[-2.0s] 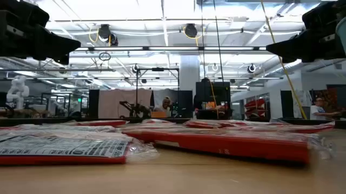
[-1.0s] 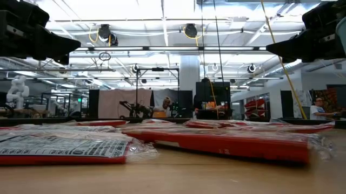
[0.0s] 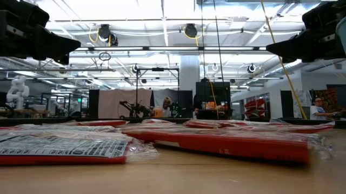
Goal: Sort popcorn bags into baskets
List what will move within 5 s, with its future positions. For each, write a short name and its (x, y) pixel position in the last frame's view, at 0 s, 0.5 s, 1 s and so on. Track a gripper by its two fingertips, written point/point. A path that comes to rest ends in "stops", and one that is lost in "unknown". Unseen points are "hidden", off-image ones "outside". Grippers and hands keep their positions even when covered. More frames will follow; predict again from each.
robot's left gripper: (79, 45)/(79, 45) (79, 45)/(79, 45) (79, 45)/(79, 45) (79, 45)/(79, 45) (79, 45)/(79, 45) (79, 45)/(79, 45) (79, 45)/(79, 45) (80, 43)/(79, 42) outside (94, 5)/(93, 5) (109, 64)/(108, 63)
robot's right gripper: (268, 60)/(268, 60) (268, 60)/(268, 60) (268, 60)/(268, 60) (268, 60)/(268, 60) (268, 60)/(268, 60) (268, 60)/(268, 60) (268, 60)/(268, 60) (268, 60)/(268, 60) (268, 58)/(268, 58) (268, 53)/(268, 53) (262, 69)/(262, 69)

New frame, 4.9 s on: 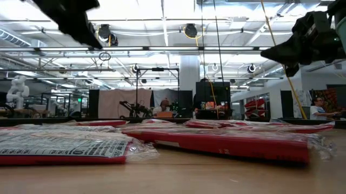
red popcorn bag: (171, 128) (171, 128) (171, 128) (172, 127) (172, 127) (172, 127) (172, 127) (168, 127) (168, 126) (171, 124) (181, 77)
robot's left gripper: (103, 53)/(103, 52) (126, 102)/(122, 105) (137, 120)/(130, 128) (148, 131)/(142, 135) (145, 124)/(145, 124) (151, 103)/(149, 106) (152, 117)/(147, 124) (148, 120)/(139, 131) (149, 127)/(137, 139) (151, 125)/(150, 126) (159, 77)/(158, 79)
robot's right gripper: (263, 65)/(263, 65) (258, 76)/(258, 76) (255, 81)/(255, 81) (251, 77)/(251, 77) (243, 73)/(243, 73) (203, 87)/(203, 87) (199, 133)/(199, 133) (188, 137)/(188, 137) (185, 135)/(185, 135) (187, 128)/(187, 128) (197, 79)/(200, 81)

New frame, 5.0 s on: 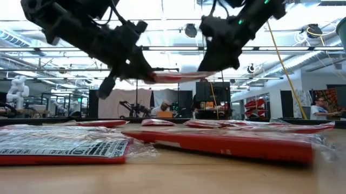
red popcorn bag: (181, 77) (187, 37) (187, 20) (199, 9) (210, 12) (251, 17) hidden hidden hidden hidden hidden
robot's left gripper: (159, 77)/(158, 79) (165, 50)/(164, 52) (172, 22)/(171, 24) (184, 8)/(183, 10) (193, 17)/(193, 19) (158, 44)/(161, 50) (144, 61)/(145, 62) (145, 57)/(146, 58) stops
robot's right gripper: (197, 79)/(200, 81) (204, 59)/(204, 63) (229, 27)/(221, 29) outside outside (265, 8)/(264, 8) outside outside outside outside outside

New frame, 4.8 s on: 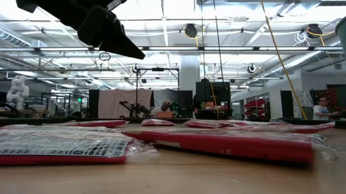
red popcorn bag: (95, 124) (95, 124) (95, 124) (95, 124) (95, 124) (95, 124) (95, 124) (95, 120) (100, 114) (110, 108) (117, 104)
robot's left gripper: (145, 56)/(145, 57) (147, 59)/(146, 59) (139, 69)/(137, 71) (99, 101)/(102, 104) (87, 104)/(88, 107) (81, 115)/(80, 126) (80, 120)/(80, 134) (79, 133)/(79, 134) (94, 103)/(94, 103) (98, 84)/(98, 84) (105, 78)/(105, 78)
robot's right gripper: outside outside (247, 51)/(248, 53) (204, 60)/(208, 62) (200, 66)/(204, 68) (190, 57)/(195, 60) (188, 55)/(193, 58) (176, 54)/(181, 57) (168, 40)/(174, 45) (154, 36)/(159, 37) (134, 88)/(139, 84)

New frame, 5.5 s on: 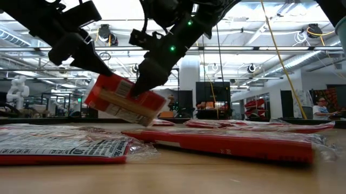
red popcorn bag: (125, 100) (125, 98) (148, 85) (203, 50) (276, 16) hidden hidden hidden hidden hidden hidden
robot's left gripper: (112, 74)/(112, 74) (117, 70)/(117, 70) (118, 66)/(119, 64) (119, 63)/(119, 60) (119, 62)/(120, 59) (119, 62)/(120, 60) (120, 62)/(120, 59) (121, 61)/(121, 58) (120, 60)/(121, 58) (120, 63)/(119, 61) (79, 103)/(72, 108)
robot's right gripper: (131, 100)/(135, 94) (136, 102)/(136, 102) (157, 95)/(157, 95) (196, 44)/(196, 44) outside outside outside outside outside outside (199, 20)/(200, 26)

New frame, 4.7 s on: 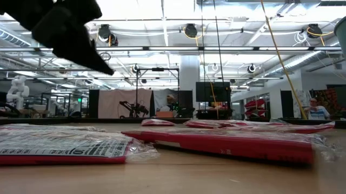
red popcorn bag: (48, 129) (48, 129) (48, 129) (48, 129) (66, 125) (102, 105) (114, 97) (133, 93) (137, 91) stops
robot's left gripper: (113, 76)/(111, 75) (55, 112)/(42, 118) outside outside (21, 131)/(20, 131) (63, 92)/(63, 92) (86, 75)/(86, 75) (104, 69)/(104, 69) (114, 64)/(114, 64) (114, 63)/(114, 62) (119, 56)/(117, 50)
robot's right gripper: outside/(280, 3) (181, 29)/(182, 34) (173, 33)/(174, 38) (171, 13)/(173, 20) (172, 13)/(174, 21) (173, 22)/(176, 27) (141, 52)/(145, 54) (119, 73)/(131, 72) (128, 91)/(141, 88) (139, 97)/(139, 97) (135, 95)/(136, 95)

